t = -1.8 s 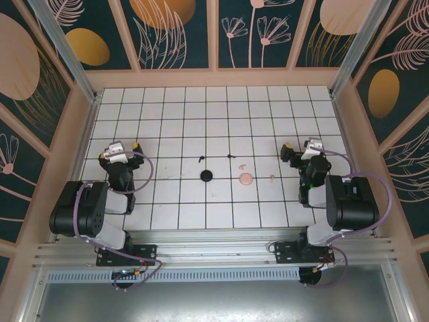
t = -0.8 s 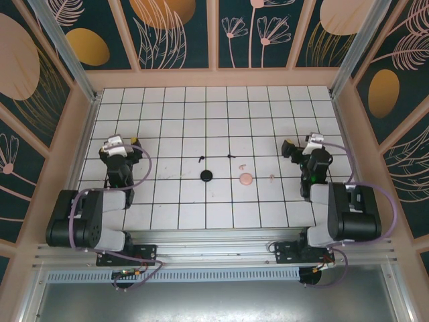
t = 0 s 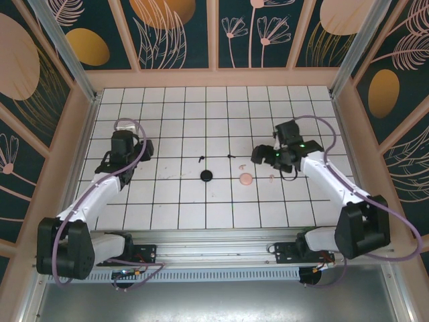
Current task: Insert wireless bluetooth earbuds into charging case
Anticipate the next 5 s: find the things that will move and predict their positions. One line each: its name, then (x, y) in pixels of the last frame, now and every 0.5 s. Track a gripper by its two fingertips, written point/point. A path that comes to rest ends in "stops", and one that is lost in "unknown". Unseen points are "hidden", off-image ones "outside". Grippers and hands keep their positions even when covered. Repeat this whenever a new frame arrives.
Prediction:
pink charging case: (246, 179) (246, 179) (246, 179) (246, 179) (246, 180) hidden hidden (209, 145) (204, 147) (209, 149) (218, 152)
robot's left gripper: (135, 144)/(146, 142) (146, 154)/(157, 152) (146, 156)/(157, 154) (147, 157)/(157, 155) (148, 159)/(158, 157) (162, 145)/(169, 144) (186, 134)/(192, 134) (198, 143)/(204, 143) (199, 149)/(203, 149) stops
robot's right gripper: (255, 160)/(275, 164) (238, 178)/(255, 181) (237, 178)/(252, 180) (238, 179)/(252, 181) (240, 180)/(251, 181) (238, 170)/(248, 170) (219, 154)/(228, 149) (200, 151)/(208, 142) (198, 156)/(205, 147) (199, 158)/(206, 149) (213, 158)/(219, 149)

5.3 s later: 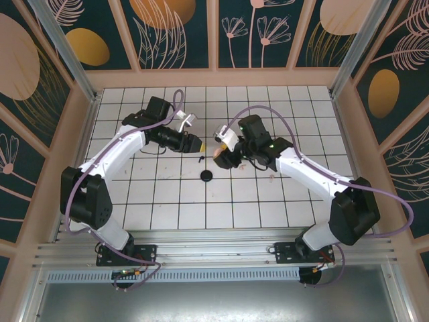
pink charging case: (219, 154) (215, 153) (212, 151) (209, 149) (210, 147) (212, 147) (211, 148) (210, 149) (214, 151) (219, 151) (215, 150)
robot's left gripper: (199, 149)/(205, 149) (199, 146)/(205, 147) (205, 147)/(211, 148) (208, 149)/(210, 149) (208, 147)/(209, 149) (210, 147)/(210, 150) (208, 149)/(209, 152) (208, 149)/(208, 153) (207, 147)/(209, 159) (209, 144)/(211, 157) (211, 145)/(211, 155)
robot's right gripper: (215, 160)/(219, 150) (212, 159)/(214, 147) (208, 157)/(210, 144) (206, 157)/(208, 143) (229, 156)/(234, 140) (224, 156)/(225, 142) (216, 159)/(214, 146) (212, 155)/(210, 149) (222, 157)/(221, 153) (222, 155)/(222, 150) (217, 155)/(217, 151)

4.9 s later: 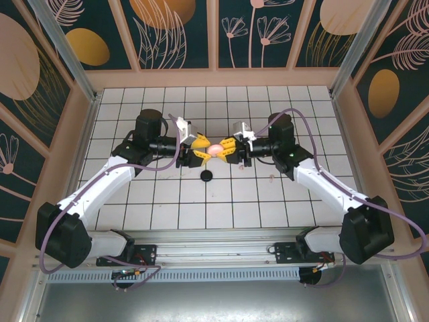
robot's left gripper: (210, 145)/(211, 156) (211, 148)/(211, 152) (210, 150)/(210, 154) (210, 151)/(210, 154) (209, 148)/(210, 156) (210, 147)/(211, 156) (210, 147)/(211, 156) (210, 148)/(211, 153) (210, 149)/(211, 153) (210, 155)/(211, 158) (210, 155)/(211, 158)
robot's right gripper: (218, 155)/(218, 151) (216, 154)/(215, 150) (216, 156)/(216, 145) (215, 155)/(214, 145) (215, 153)/(214, 149) (214, 151)/(214, 147) (214, 150)/(214, 147) (214, 151)/(213, 142) (216, 141)/(217, 130) (225, 139)/(228, 129) (248, 155)/(255, 154)

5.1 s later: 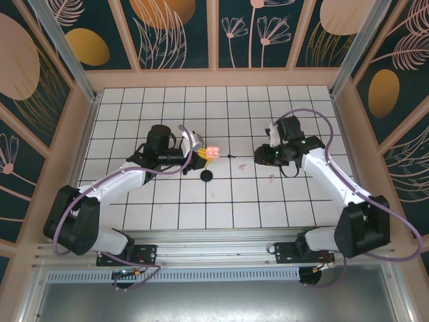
pink charging case: (212, 153) (212, 153) (212, 153) (211, 153) (213, 154) (224, 154) (229, 153) (230, 151) (231, 150) stops
robot's left gripper: (210, 155)/(211, 158) (210, 155)/(211, 158) (210, 156)/(211, 159) (209, 156)/(211, 159) (209, 156)/(210, 158) (224, 160)/(225, 162) (228, 154)/(229, 157) (228, 154)/(229, 157) (228, 153)/(229, 156) (228, 152)/(230, 155) (231, 150)/(232, 153)
robot's right gripper: (255, 159)/(262, 159) (268, 174)/(276, 176) (269, 177)/(275, 178) (269, 177)/(274, 178) (268, 175)/(272, 175) (257, 163)/(260, 164) (245, 150)/(249, 150) (238, 146)/(241, 146) (235, 146)/(238, 146) stops

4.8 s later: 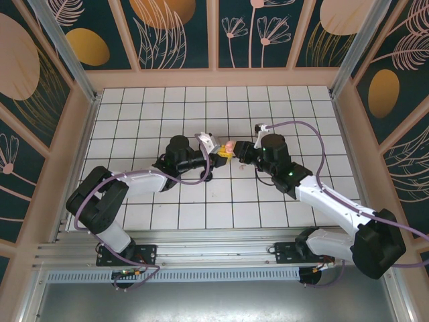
robot's right gripper: (234, 145)/(237, 146) (231, 145)/(237, 145) (230, 146)/(237, 146) (231, 146)/(238, 146) (242, 135)/(247, 136) (238, 137)/(243, 138) (236, 139)/(241, 140) (235, 141)/(240, 142) (237, 142)/(242, 143) (236, 145)/(241, 146) (240, 146)/(247, 148)

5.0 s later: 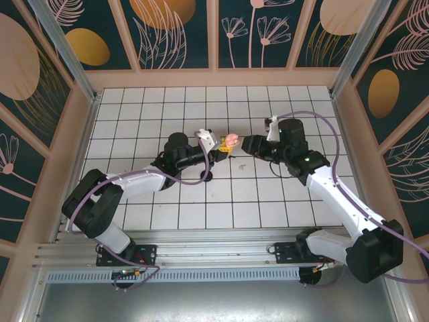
pink charging case: (231, 141) (212, 146) (199, 144) (198, 141) (198, 140) (199, 140) (199, 141) (199, 140) (199, 140) (199, 141) (207, 150)
pink earbud: (234, 139) (214, 144) (201, 141) (200, 139) (200, 137) (201, 138) (201, 138) (201, 138) (201, 138) (201, 139) (209, 147)
robot's left gripper: (230, 143)/(232, 146) (211, 149)/(213, 152) (198, 147)/(201, 149) (197, 145)/(199, 147) (197, 143)/(200, 144) (198, 143)/(200, 145) (198, 144)/(200, 146) (198, 143)/(200, 145) (198, 143)/(200, 145) (198, 143)/(200, 146) (204, 151)/(206, 153)
robot's right gripper: (240, 145)/(247, 147) (245, 149)/(253, 151) (241, 161)/(249, 162) (235, 162)/(242, 161) (237, 170)/(244, 169) (238, 161)/(245, 161) (239, 168)/(246, 169) (237, 168)/(243, 169) (237, 168)/(242, 169) (238, 168)/(242, 169) (241, 164)/(245, 164)

